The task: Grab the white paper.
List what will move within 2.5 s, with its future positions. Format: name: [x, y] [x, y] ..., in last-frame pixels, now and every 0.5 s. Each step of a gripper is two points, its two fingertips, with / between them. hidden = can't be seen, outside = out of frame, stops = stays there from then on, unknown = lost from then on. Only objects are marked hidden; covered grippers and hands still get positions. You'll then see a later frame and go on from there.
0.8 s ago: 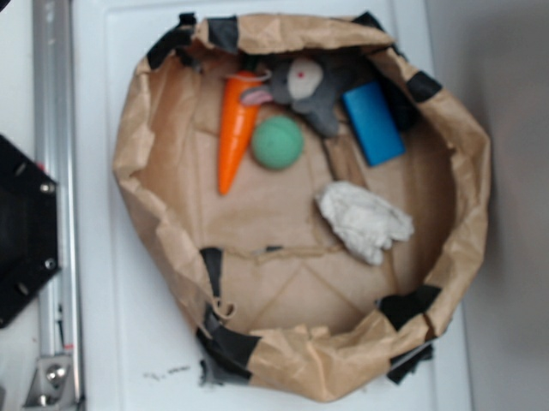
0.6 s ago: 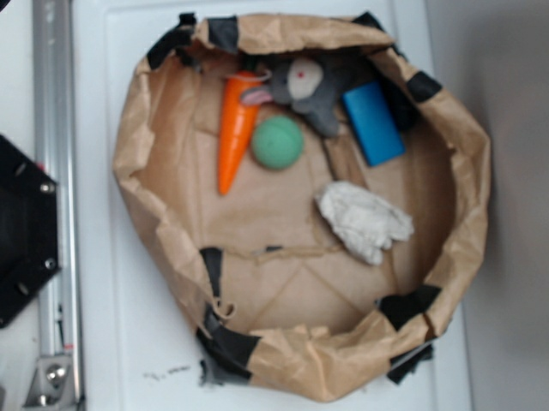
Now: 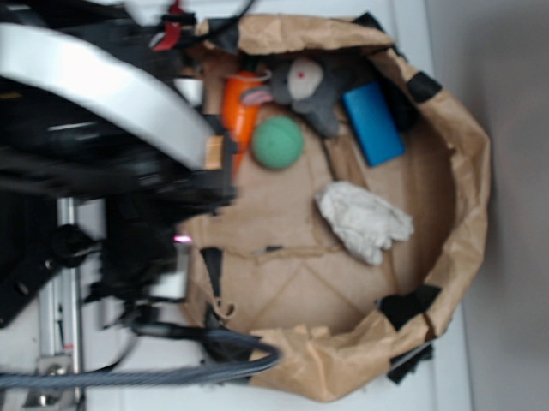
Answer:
crumpled white paper: [364, 221] [364, 221] hidden hidden hidden [322, 150]
black robot gripper: [142, 116]/[133, 210] [320, 133]/[312, 224] [358, 167]/[347, 246] [363, 198]/[354, 240] [350, 182]/[343, 216] [335, 120]/[330, 171]

